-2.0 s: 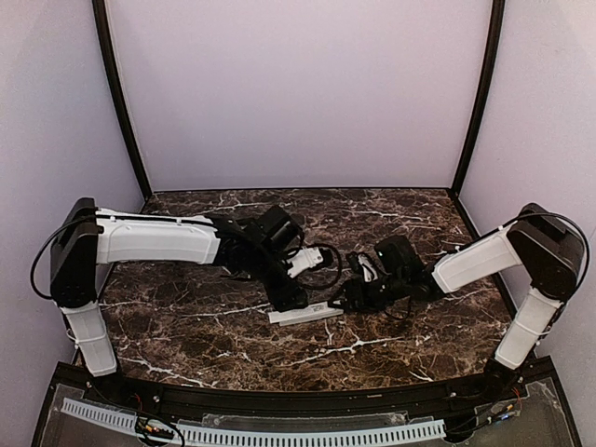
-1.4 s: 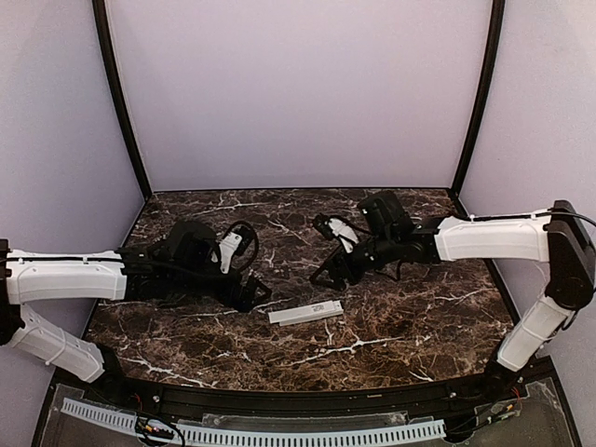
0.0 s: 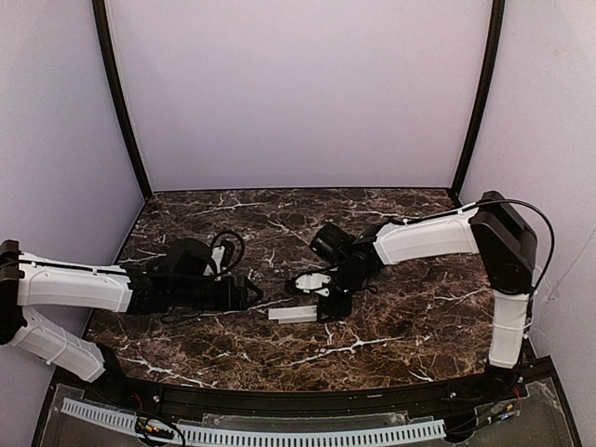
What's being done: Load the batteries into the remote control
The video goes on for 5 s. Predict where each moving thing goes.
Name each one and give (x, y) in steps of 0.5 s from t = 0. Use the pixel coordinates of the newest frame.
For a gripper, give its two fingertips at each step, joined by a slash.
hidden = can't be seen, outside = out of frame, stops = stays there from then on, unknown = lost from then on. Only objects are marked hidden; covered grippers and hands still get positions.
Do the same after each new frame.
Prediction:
left gripper: (261, 298)/(262, 291) (265, 304)/(264, 299) (271, 305)/(270, 300) (278, 305)/(276, 301) (279, 305)/(278, 301) (280, 305)/(279, 300) (283, 306)/(282, 302) stops
right gripper: (326, 321)/(326, 305) (323, 322)/(328, 308) (322, 322)/(327, 308) (321, 322)/(326, 308) (321, 322)/(326, 308) (321, 322)/(326, 308) (321, 322)/(326, 308) (319, 323)/(325, 309) (320, 322)/(325, 309) (319, 320)/(325, 308) (313, 318)/(322, 309)

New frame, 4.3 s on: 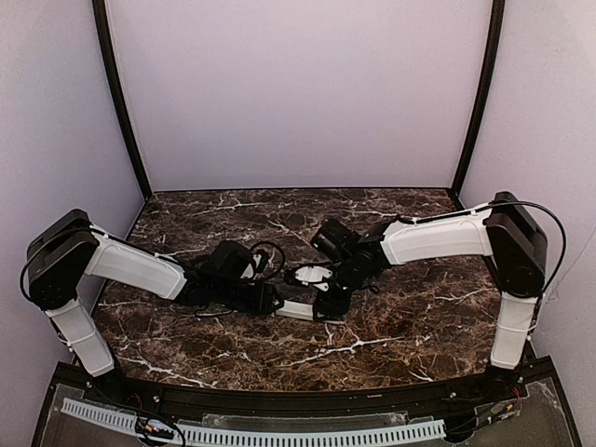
right gripper: (320, 320)/(326, 308) (318, 319)/(324, 308) (309, 316)/(319, 309) (307, 315)/(317, 308) (305, 308)/(315, 303) (314, 311)/(323, 307) (330, 310)/(333, 305) (343, 304)/(340, 300) (341, 320)/(340, 316) (338, 319)/(337, 315) (336, 318)/(335, 314)

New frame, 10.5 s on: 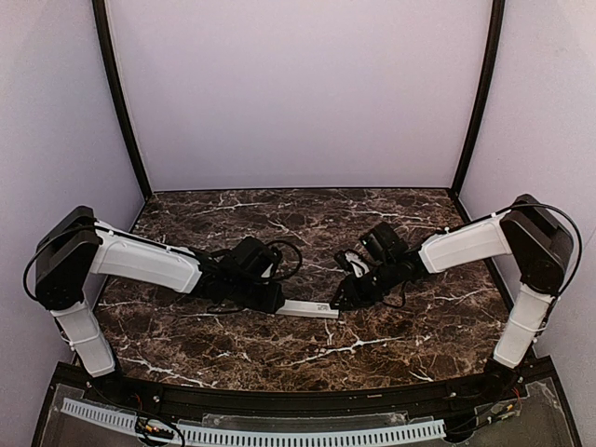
white remote control: (306, 309) (306, 309) (306, 309) (304, 308) (305, 307) (305, 307) (305, 306) (304, 305) (304, 278) (306, 224) (309, 220)
left gripper: (281, 306)/(283, 301) (274, 299)/(276, 294) (272, 300)/(274, 295) (270, 311)/(273, 306) (277, 321)/(281, 314) (291, 324)/(299, 312) (295, 327)/(296, 312) (296, 324)/(288, 313) (298, 297)/(290, 289) (303, 245)/(297, 240) (306, 243)/(299, 238)
right gripper: (332, 308)/(331, 304) (340, 306)/(339, 302) (338, 316)/(337, 312) (328, 316)/(327, 311) (327, 295)/(326, 290) (336, 261)/(335, 256) (358, 249)/(358, 244) (369, 244)/(368, 240) (372, 235)/(373, 228) (368, 221)/(370, 209) (328, 218)/(323, 204)

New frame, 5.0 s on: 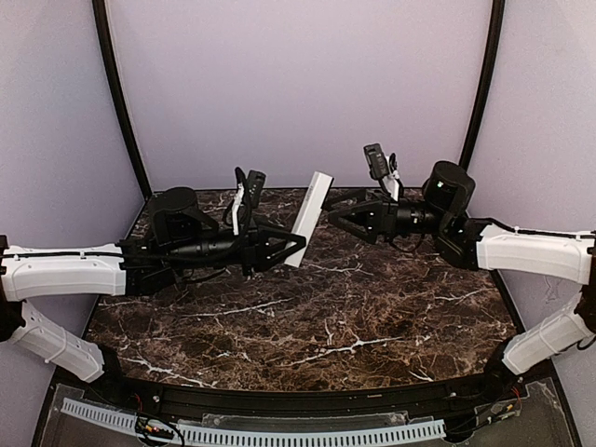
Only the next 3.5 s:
white remote control: (309, 220) (310, 224) (309, 226) (334, 228) (345, 254) (356, 279) stops
left gripper: (305, 243)/(299, 237) (306, 247)/(300, 241) (306, 251)/(299, 243) (274, 246)/(274, 242) (269, 260)/(269, 255) (264, 274)/(265, 268) (264, 276)/(265, 270) (264, 263)/(265, 258)
right gripper: (329, 218)/(323, 204) (314, 216)/(316, 209) (309, 216)/(312, 211) (328, 221)/(333, 214) (336, 247)/(343, 241) (344, 273)/(353, 266) (343, 276)/(353, 268) (335, 261)/(347, 255)

